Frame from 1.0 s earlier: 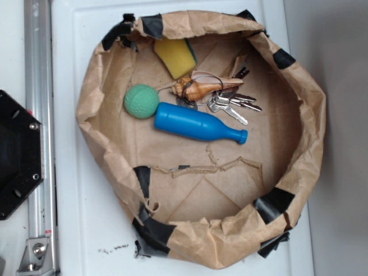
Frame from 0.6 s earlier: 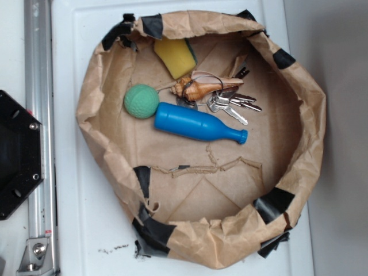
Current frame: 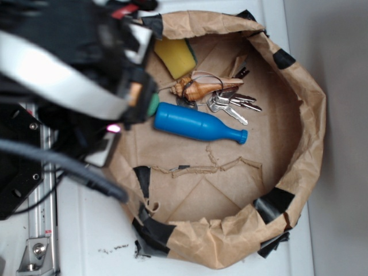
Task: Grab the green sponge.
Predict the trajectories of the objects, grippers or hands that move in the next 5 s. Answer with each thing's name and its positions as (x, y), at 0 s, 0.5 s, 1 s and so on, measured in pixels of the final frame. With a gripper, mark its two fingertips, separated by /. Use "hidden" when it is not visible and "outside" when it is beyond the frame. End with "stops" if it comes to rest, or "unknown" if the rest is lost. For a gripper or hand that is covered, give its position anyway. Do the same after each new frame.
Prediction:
green ball: (141, 101) hidden (141, 101) (141, 101) (141, 101) (145, 100) (154, 94) (160, 87) (164, 82) (161, 86) (159, 95)
orange spiral seashell: (204, 86) (204, 86) (204, 86) (204, 86) (204, 86) (204, 86) (204, 86) (206, 87) (209, 88) stops
brown paper bag bin: (201, 138) (201, 138) (201, 138) (201, 138) (201, 138) (201, 137) (200, 135) (197, 133) (195, 131) (199, 134) (201, 137)
robot's right gripper: (108, 68)/(91, 149) (177, 64)/(142, 121) (196, 62)/(161, 108) (192, 63)/(152, 104) (184, 59)/(142, 92) (189, 60)/(147, 89) (202, 51)/(161, 81) (208, 35)/(169, 69) (212, 33)/(176, 66) (199, 42)/(178, 64) (189, 67)/(173, 88)

